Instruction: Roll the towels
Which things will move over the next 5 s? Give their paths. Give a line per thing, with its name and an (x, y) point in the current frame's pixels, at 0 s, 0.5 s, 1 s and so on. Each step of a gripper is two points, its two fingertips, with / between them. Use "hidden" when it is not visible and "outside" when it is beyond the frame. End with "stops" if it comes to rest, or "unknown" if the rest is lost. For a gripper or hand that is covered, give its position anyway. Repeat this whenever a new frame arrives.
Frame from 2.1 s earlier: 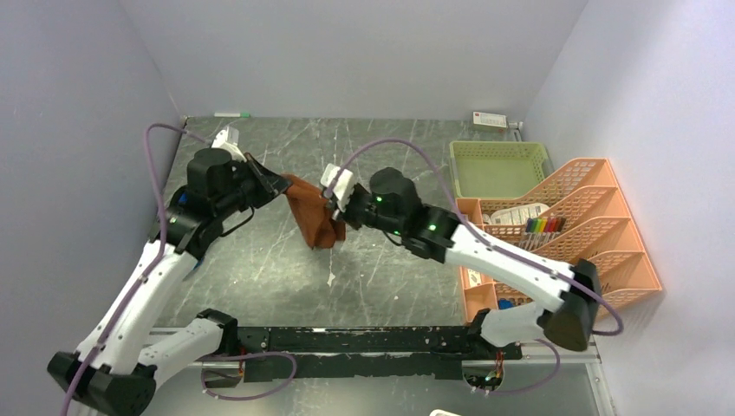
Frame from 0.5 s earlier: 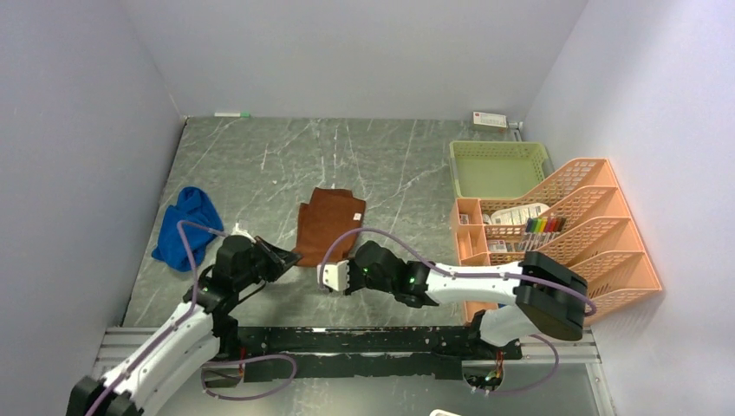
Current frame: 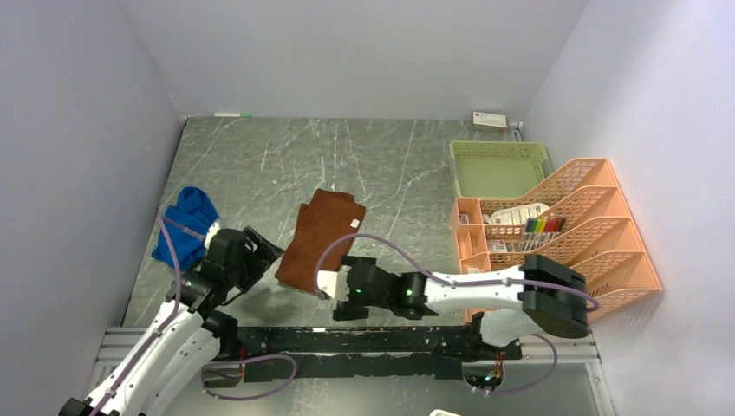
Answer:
robot's left gripper: (262, 273)/(281, 251) (241, 233)/(263, 211) (230, 220)/(251, 200) (230, 220)/(250, 200) (247, 234)/(262, 219) (279, 248)/(295, 240) (289, 275)/(306, 266) (294, 269)/(311, 260) (309, 262)/(309, 262) stops
robot's right gripper: (346, 301)/(350, 265) (287, 294)/(296, 266) (290, 292)/(299, 270) (294, 292)/(302, 275) (314, 274)/(315, 273) (315, 270)/(315, 270) (321, 262)/(322, 262) (321, 263)/(322, 263) (321, 258)/(329, 255) (326, 276)/(333, 247) (330, 284)/(328, 258)

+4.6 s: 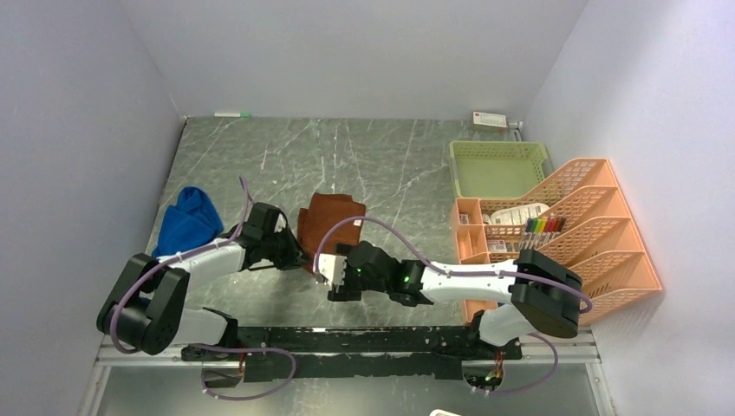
robot's left gripper: (311, 262)/(311, 262) (313, 261)/(313, 261) (310, 261)/(310, 261) (309, 260)/(309, 260) (294, 256)/(304, 248) (287, 247)/(299, 240) (294, 270)/(307, 264) (298, 264)/(310, 257) (301, 256)/(312, 248) (316, 258)/(316, 258) (308, 257)/(308, 257)
robot's right gripper: (336, 284)/(340, 255) (330, 286)/(327, 260) (327, 276)/(324, 254) (326, 271)/(325, 261) (323, 262)/(323, 259) (325, 268)/(325, 267) (326, 265)/(326, 265) (327, 266)/(328, 265) (329, 270)/(329, 269) (329, 270)/(331, 269) (317, 253)/(324, 224)

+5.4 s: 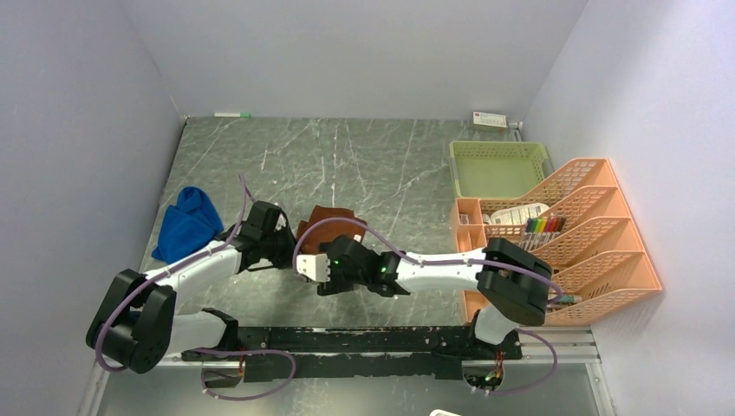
brown towel: (330, 238) (330, 238) (330, 238) (326, 239) (328, 240) (334, 236) (334, 236) (334, 238) (333, 238) (332, 234) (315, 232)
robot's left gripper: (309, 260)/(309, 260) (308, 259)/(308, 259) (306, 260)/(306, 260) (278, 233)/(299, 222) (290, 250)/(312, 243) (296, 263)/(318, 255) (301, 254)/(318, 239) (305, 252)/(319, 234) (314, 238)/(314, 238) (310, 228)/(311, 227) (295, 229)/(296, 228)
robot's right gripper: (331, 275)/(331, 250) (314, 286)/(314, 262) (317, 270)/(317, 268) (322, 253)/(322, 252) (320, 254)/(321, 253) (323, 242)/(324, 242) (325, 244)/(325, 244) (325, 246)/(325, 246) (322, 248)/(325, 249) (333, 205)/(355, 184) (324, 250)/(341, 219)

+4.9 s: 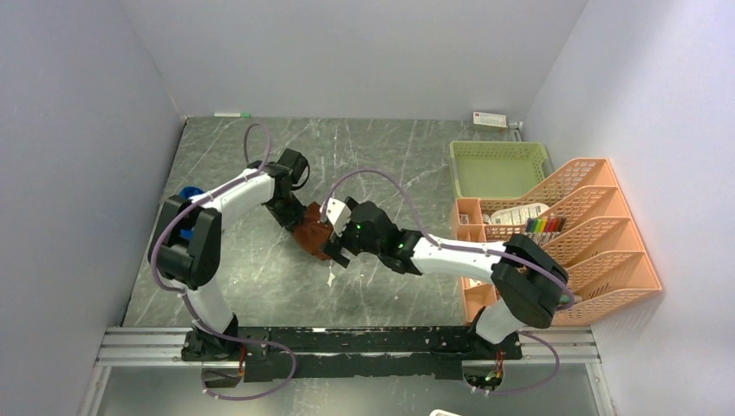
brown towel: (316, 232) (312, 230) (314, 229) (314, 228) (311, 226) (308, 233) (308, 235) (307, 238) (307, 243) (301, 246) (299, 253)
robot's left gripper: (296, 229)/(298, 228) (295, 232)/(296, 231) (294, 233)/(295, 232) (277, 232)/(295, 221) (263, 227)/(285, 214) (278, 232)/(300, 221) (283, 234)/(302, 217) (293, 236)/(310, 219) (305, 235)/(305, 234) (298, 233)/(298, 232) (298, 246)/(298, 246)
robot's right gripper: (327, 249)/(344, 219) (308, 260)/(321, 230) (304, 248)/(313, 231) (305, 240)/(306, 238) (315, 232)/(316, 231) (311, 235)/(312, 234) (312, 236)/(313, 236) (310, 239)/(311, 239) (310, 244)/(312, 243) (307, 234)/(323, 209) (309, 263)/(322, 232)

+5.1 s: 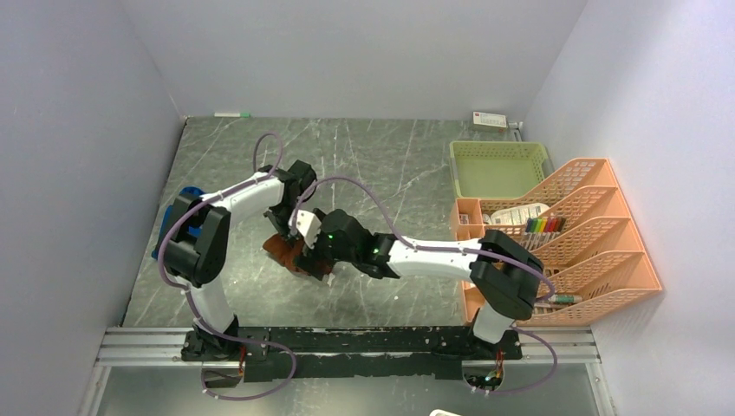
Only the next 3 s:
brown towel: (299, 255) (299, 255) (298, 253) (295, 249) (304, 238) (342, 188) (387, 129)
robot's left gripper: (298, 247)/(298, 247) (298, 249)/(298, 249) (298, 249)/(298, 249) (295, 249)/(299, 245) (275, 214)/(286, 205) (264, 220)/(283, 207) (268, 220)/(287, 210)
robot's right gripper: (300, 264)/(313, 233) (294, 268)/(312, 241) (298, 273)/(318, 246) (312, 261)/(314, 259) (318, 255)/(321, 254) (318, 202)/(320, 201) (412, 137)/(415, 137)

